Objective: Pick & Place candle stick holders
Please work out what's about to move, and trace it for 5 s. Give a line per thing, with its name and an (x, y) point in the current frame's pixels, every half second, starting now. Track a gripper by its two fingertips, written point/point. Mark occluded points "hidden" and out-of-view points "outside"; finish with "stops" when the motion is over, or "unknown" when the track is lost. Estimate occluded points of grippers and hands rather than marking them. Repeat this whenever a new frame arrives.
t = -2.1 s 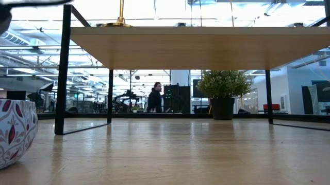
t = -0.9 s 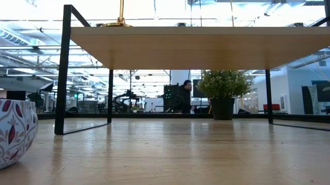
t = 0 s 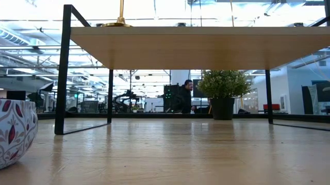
small round silver candle holder: hidden hidden (161, 2) (168, 2) (174, 3) (179, 3) (179, 1) (179, 1) (181, 2) (186, 7) (191, 12)
left gripper: outside outside (162, 13)/(165, 0) (169, 14)/(172, 0) (175, 15)/(178, 0) (180, 14)/(182, 0) (181, 13)/(182, 0) (180, 12)/(182, 0) (174, 10)/(177, 0) (162, 8)/(164, 0) (150, 5)/(151, 0)
right gripper: outside outside (188, 0)/(187, 5) (187, 0)/(187, 4) (186, 0)/(187, 2) (183, 0)/(186, 4) (179, 0)/(183, 7) (178, 0)/(182, 8) (178, 1)/(184, 10) (179, 4)/(187, 16) (180, 7)/(191, 21)

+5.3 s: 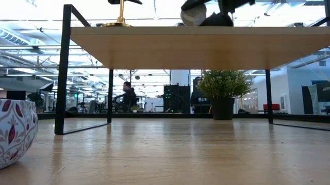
small round silver candle holder: (194, 14) (197, 24) hidden hidden hidden hidden hidden hidden hidden hidden hidden
left gripper: (142, 4)/(143, 0) outside outside outside outside outside outside (120, 8)/(129, 0) (99, 23)/(114, 14) stops
right gripper: (181, 9)/(193, 24) (184, 19)/(195, 31) (182, 26)/(194, 35) (183, 31)/(197, 37) (185, 32)/(202, 38) (184, 24)/(208, 32) (180, 11)/(217, 23) (198, 22)/(229, 29) (212, 31)/(236, 36) (223, 35)/(242, 37) (223, 37)/(239, 38)

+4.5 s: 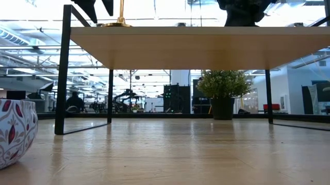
left gripper: (96, 23)/(112, 16) (96, 23)/(112, 16) (96, 23)/(112, 16) (97, 23)/(113, 17) (97, 23)/(113, 17) (98, 23)/(112, 17) (84, 14)/(97, 10) (66, 2)/(80, 0) outside outside outside
right gripper: (223, 35)/(242, 37) (223, 37)/(239, 38) (217, 36)/(233, 38) (211, 33)/(232, 36) (220, 20)/(234, 25) (229, 4)/(235, 10) outside outside outside outside outside

